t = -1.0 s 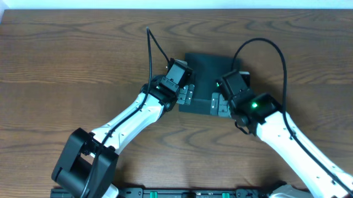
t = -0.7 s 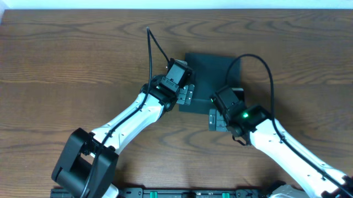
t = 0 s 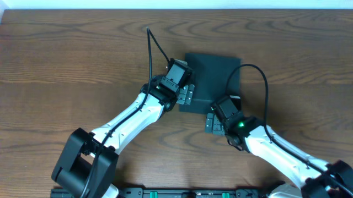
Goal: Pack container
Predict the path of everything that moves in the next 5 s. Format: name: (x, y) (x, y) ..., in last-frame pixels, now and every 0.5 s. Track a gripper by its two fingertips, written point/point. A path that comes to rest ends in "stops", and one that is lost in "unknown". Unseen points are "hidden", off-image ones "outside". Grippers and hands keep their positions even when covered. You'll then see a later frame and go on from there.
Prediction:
robot's left gripper: (162, 84)/(186, 90) (162, 84)/(186, 90) (161, 84)/(186, 90) (161, 84)/(185, 91) (161, 85)/(185, 91) (161, 85)/(185, 91) (157, 82)/(181, 89) (122, 79)/(152, 87) (91, 115)/(125, 121) (96, 123)/(129, 126) (94, 131)/(127, 134)
robot's right gripper: (210, 122)/(236, 125) (218, 116)/(242, 121) (220, 112)/(244, 119) (217, 105)/(241, 112) (215, 94)/(240, 98) (220, 94)/(244, 100) (221, 95)/(246, 100) (241, 100)/(269, 106) (253, 127)/(283, 132) (255, 138)/(284, 144) (254, 139)/(283, 146)

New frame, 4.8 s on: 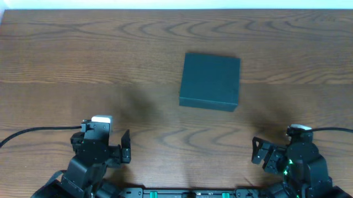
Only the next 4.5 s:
robot's left gripper: (95, 128)/(128, 131) (94, 131)/(126, 135) (93, 132)/(126, 135) (93, 132)/(126, 135) (93, 132)/(126, 135) (95, 137)/(125, 136) (93, 145)/(120, 140) (90, 147)/(117, 141) (93, 144)/(119, 138) (93, 144)/(119, 138)
robot's right gripper: (254, 139)/(283, 146) (258, 141)/(287, 148) (259, 144)/(289, 143) (253, 149)/(281, 148) stops

